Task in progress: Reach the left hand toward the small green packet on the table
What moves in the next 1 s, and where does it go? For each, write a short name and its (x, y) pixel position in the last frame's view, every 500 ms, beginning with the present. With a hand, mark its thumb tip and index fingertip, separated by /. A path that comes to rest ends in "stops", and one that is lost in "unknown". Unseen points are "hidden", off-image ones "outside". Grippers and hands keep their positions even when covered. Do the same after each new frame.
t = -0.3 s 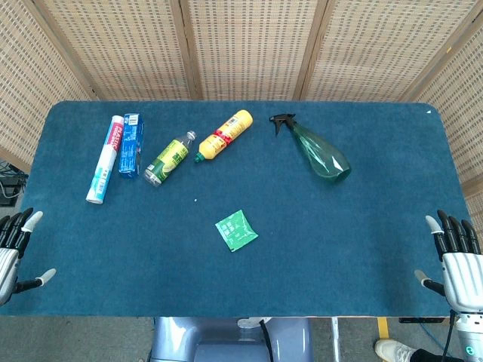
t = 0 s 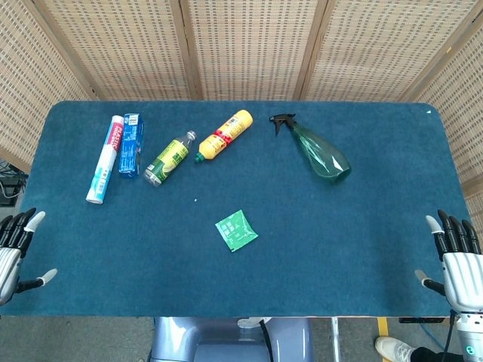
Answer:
left hand: (56, 271)/(44, 213) (110, 249)/(121, 210) (171, 241)/(194, 219)
right hand: (417, 271)/(427, 216) (421, 268)/(435, 213) (424, 265)/(438, 211)

